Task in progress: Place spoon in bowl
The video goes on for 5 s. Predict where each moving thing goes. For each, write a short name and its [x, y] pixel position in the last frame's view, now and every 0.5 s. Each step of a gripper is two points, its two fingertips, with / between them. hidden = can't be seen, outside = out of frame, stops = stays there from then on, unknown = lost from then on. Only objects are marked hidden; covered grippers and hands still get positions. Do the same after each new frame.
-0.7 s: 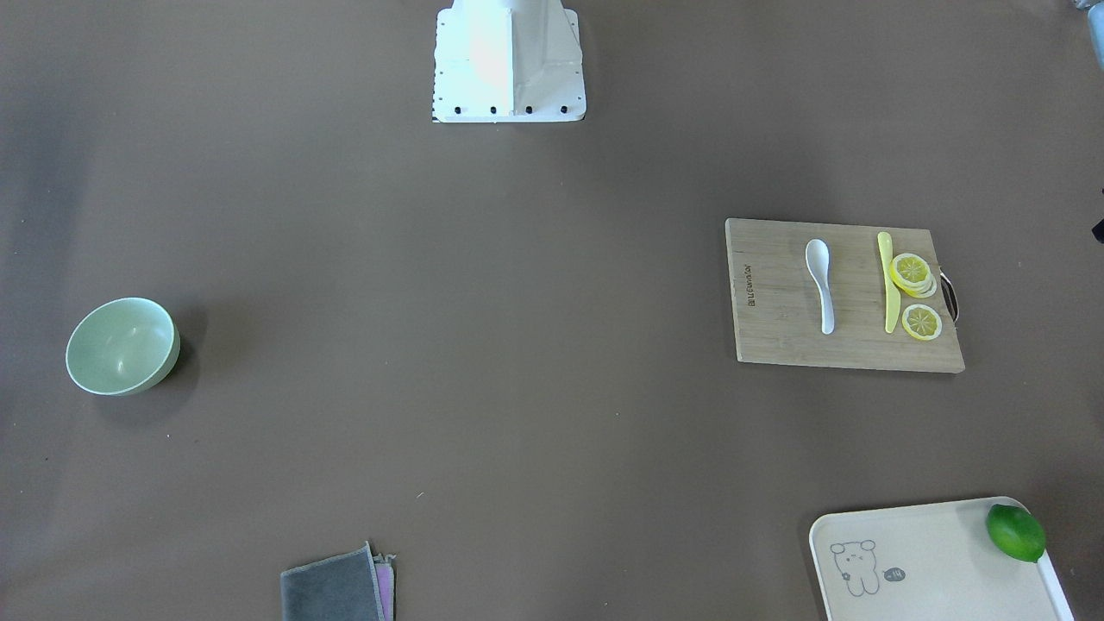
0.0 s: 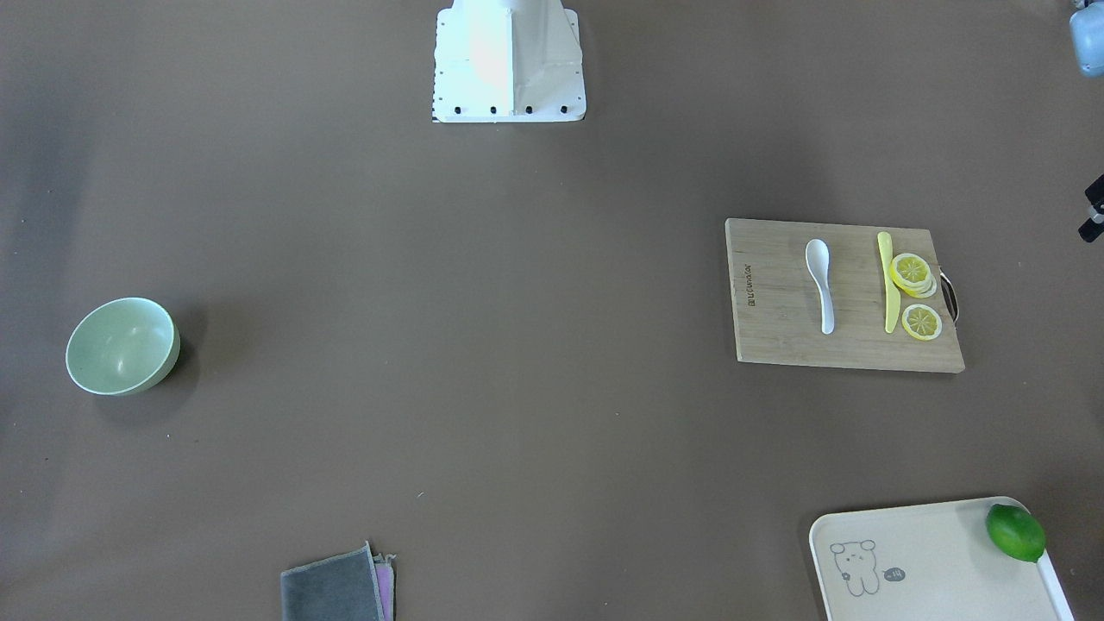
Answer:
mint green bowl: [122, 347] [122, 347] [122, 347] [122, 347] [122, 347] [123, 347] [141, 344] [167, 340] [281, 313] [395, 286] [505, 260]
white spoon: [821, 283] [821, 283] [821, 283] [821, 283] [821, 283] [821, 283] [821, 283] [818, 283] [783, 282] [747, 282] [710, 281]
robot's left gripper: outside/[1087, 238] [1097, 258]/[1026, 245] [1016, 267]/[955, 254] [956, 281]/[898, 268] [917, 293]/[860, 281] [902, 298]/[845, 286] [886, 298]/[833, 288] [860, 302]/[817, 294] [835, 306]/[821, 303] [816, 308]/[812, 307] [717, 303]/[713, 302]
robot's right gripper: outside outside outside outside [67, 340]/outside [89, 355]/[26, 364] [84, 357]/[53, 360] [125, 343]/[123, 344] [296, 316]/[294, 316] [416, 279]/[413, 279] [468, 258]/[460, 258]

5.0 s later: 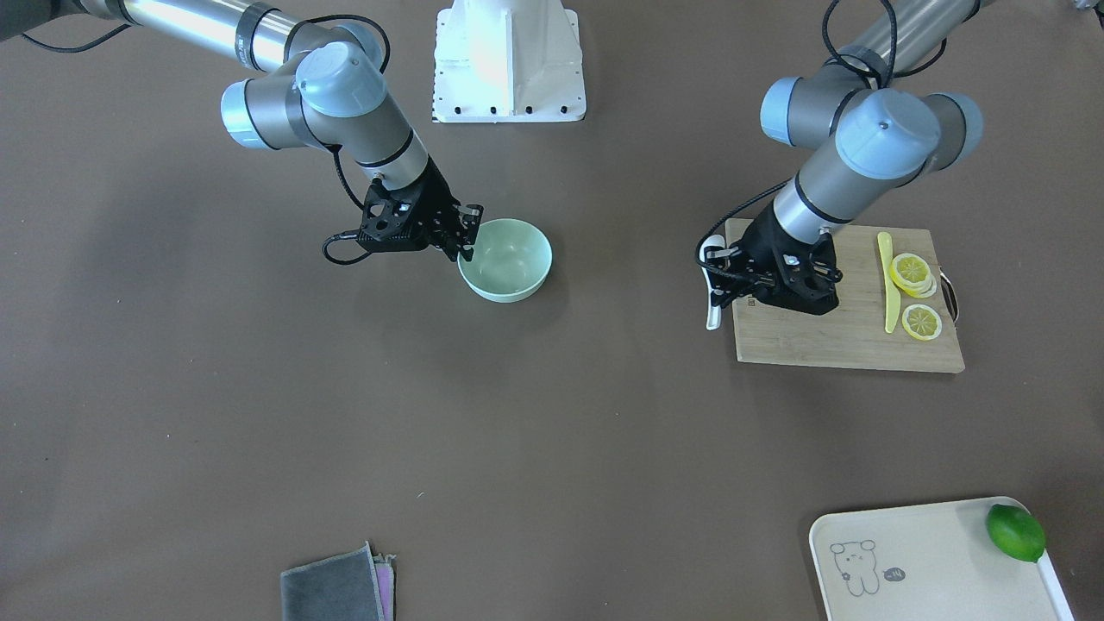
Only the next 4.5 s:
white spoon: [712, 281] [644, 283] [575, 285] [507, 286] stops
robot's left gripper: [720, 304]/[716, 303] [587, 265]/[583, 264] [515, 258]/[510, 257] [558, 284]/[509, 274] [776, 316]/[713, 297] [1024, 283]/[953, 261] outside/[1083, 216] outside outside outside
robot's right gripper: [467, 258]/[460, 258] [426, 258]/[375, 260] [280, 269]/[222, 275] [199, 273]/[141, 279] [82, 279]/[17, 287] outside outside stops

